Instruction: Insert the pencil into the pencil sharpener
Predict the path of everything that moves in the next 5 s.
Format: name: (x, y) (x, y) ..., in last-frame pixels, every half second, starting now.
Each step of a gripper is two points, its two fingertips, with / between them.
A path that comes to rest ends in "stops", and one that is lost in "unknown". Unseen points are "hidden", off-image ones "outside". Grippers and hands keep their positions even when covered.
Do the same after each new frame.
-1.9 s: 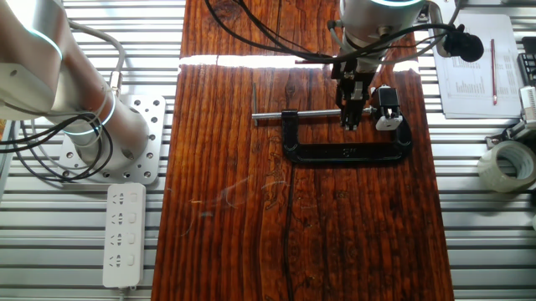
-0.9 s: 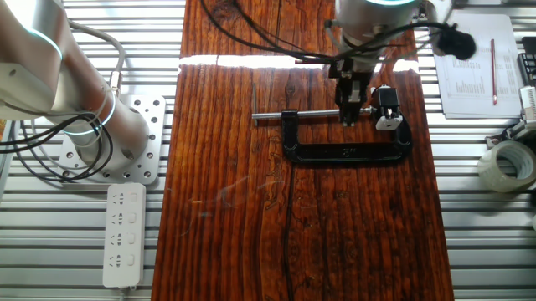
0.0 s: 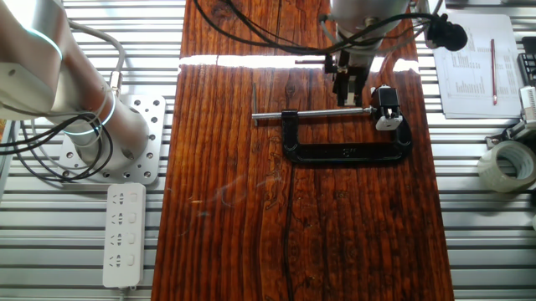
gripper: (341, 102)/(341, 104) (341, 92)/(341, 92) (346, 75)/(346, 75) stops

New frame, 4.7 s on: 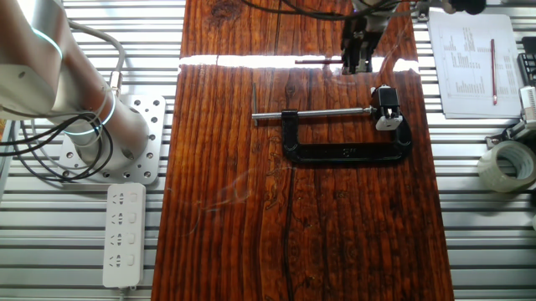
gripper: (346, 73)/(346, 73) (342, 65)/(342, 65) (337, 54)/(337, 54) (336, 54)/(336, 54) (337, 52)/(337, 52) (342, 52)/(342, 52) (340, 55)/(341, 60) (336, 54)/(337, 61) (337, 58)/(337, 64) stops

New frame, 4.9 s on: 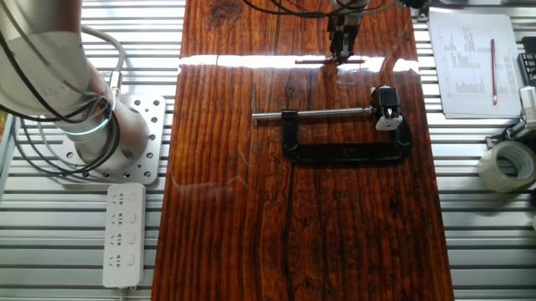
gripper: (336, 60)/(337, 66) (331, 62)/(332, 69) (328, 61)/(329, 67) (326, 60)/(327, 67) (324, 61)/(324, 67) (323, 61)/(324, 67) (323, 61)/(323, 67) (323, 61)/(323, 67) (323, 64)/(323, 64) (322, 63)/(323, 66) (321, 62)/(322, 68)

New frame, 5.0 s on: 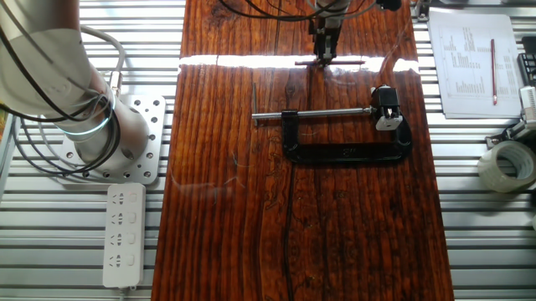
red pencil: (330, 63) (330, 63) (331, 60) (334, 49) (339, 49) (343, 53) (343, 50) (343, 47) (343, 44) (341, 51) (343, 65)
gripper: (321, 62)/(322, 68) (321, 62)/(321, 68) (321, 64)/(321, 66) (323, 53)/(323, 54) (330, 53)/(331, 55) (336, 58)/(337, 59) (338, 60)/(339, 61) (338, 60)/(341, 61) (339, 61)/(341, 61) (339, 64)/(341, 64) (342, 81)/(344, 82)

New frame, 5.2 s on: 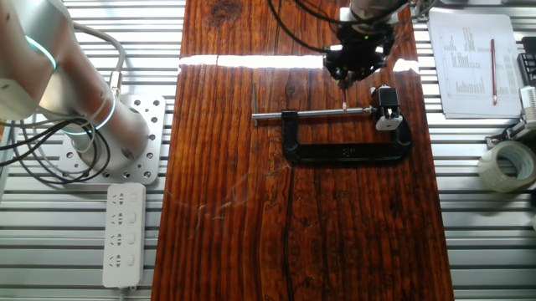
red pencil: (345, 73) (350, 75) (356, 78) (361, 83) (368, 97) (375, 111) (378, 121) (379, 132) (386, 155) (396, 166) (406, 168)
gripper: (343, 87)/(345, 87) (342, 89)/(345, 90) (342, 90)/(345, 90) (364, 101)/(366, 101) (375, 122)/(377, 122) (377, 129)/(379, 129) (377, 129)/(379, 129) (380, 144)/(382, 144) (387, 173)/(390, 173) (396, 179)/(399, 179) (407, 182)/(410, 182)

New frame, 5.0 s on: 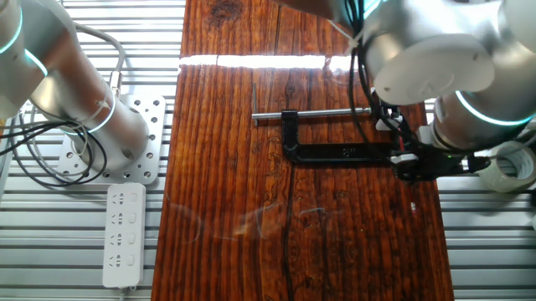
red pencil: (406, 168) (407, 169) (408, 172) (410, 176) (404, 177) (402, 174) (400, 171) (398, 168) (397, 167) (395, 166) (392, 166)
gripper: (407, 182)/(410, 182) (405, 182)/(407, 182) (410, 185)/(413, 185) (409, 190)/(412, 190) (404, 191)/(406, 191) (400, 188)/(402, 188) (400, 184)/(402, 184) (398, 182)/(400, 182) (398, 181)/(400, 181) (393, 181)/(396, 181) (392, 179)/(394, 179)

